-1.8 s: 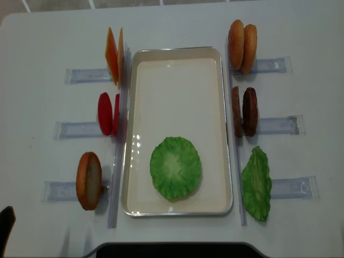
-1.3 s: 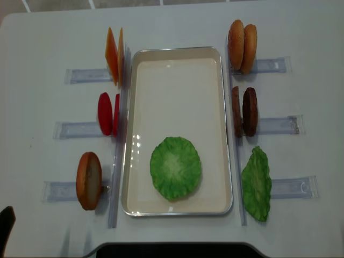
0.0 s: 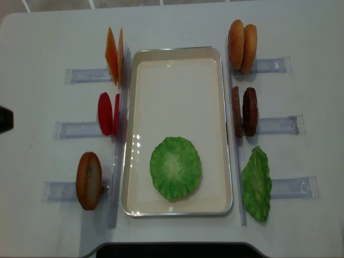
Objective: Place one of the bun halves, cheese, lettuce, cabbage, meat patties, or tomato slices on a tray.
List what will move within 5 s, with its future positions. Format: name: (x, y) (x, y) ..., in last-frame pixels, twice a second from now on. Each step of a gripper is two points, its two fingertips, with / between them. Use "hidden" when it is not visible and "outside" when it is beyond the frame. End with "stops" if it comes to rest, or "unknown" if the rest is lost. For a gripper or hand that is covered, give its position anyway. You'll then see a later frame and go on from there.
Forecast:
robot's left gripper: outside/(10, 113) (5, 61)/(30, 59) (18, 61)/(46, 59) (49, 61)/(79, 60) (100, 84)/(130, 84) (110, 94)/(139, 95) (111, 99)/(139, 101) (112, 106)/(140, 108) (109, 105)/(136, 108) stops

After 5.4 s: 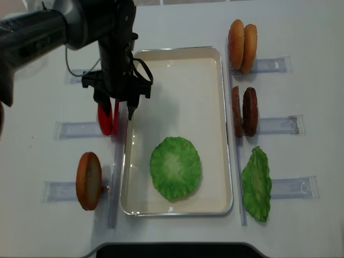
red tomato slice: (116, 114) (116, 114) (116, 114) (116, 114) (119, 112) (123, 108) (126, 97) (139, 96) (152, 97) (158, 119) (167, 140)
robot's left gripper: (111, 110)/(135, 112) (118, 111)/(128, 112) (120, 110)/(123, 110) (123, 112)/(126, 113) (124, 110)/(128, 110) (127, 103)/(130, 103) (129, 91)/(132, 91) (143, 84)/(147, 84) (162, 87)/(166, 86) (176, 101)/(179, 101) (175, 128)/(177, 127)

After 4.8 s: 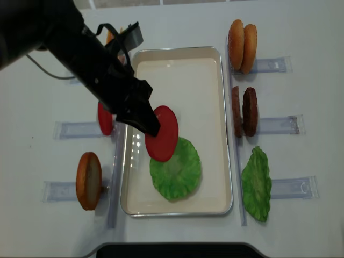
red tomato slice: (162, 133) (171, 147) (175, 154) (178, 158) (179, 161) (182, 163) (181, 165) (179, 166) stops
robot's left gripper: (170, 121)/(173, 121) (179, 141)/(181, 141) (182, 143)/(184, 142) (187, 144)/(188, 143) (187, 149)/(189, 148) (191, 152)/(192, 151) (187, 155)/(189, 154) (180, 154)/(191, 150) (168, 153)/(182, 149) (134, 126)/(150, 126) (84, 105)/(104, 109)

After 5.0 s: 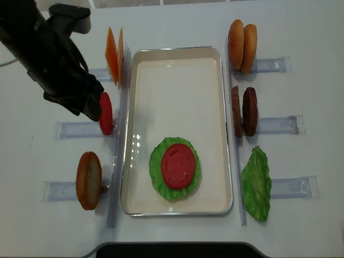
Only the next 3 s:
robot's left gripper: (84, 105)/(104, 109) (33, 98)/(55, 97) (8, 99)/(32, 98) outside/(17, 163) outside/(5, 181) outside/(9, 189) outside/(15, 180)

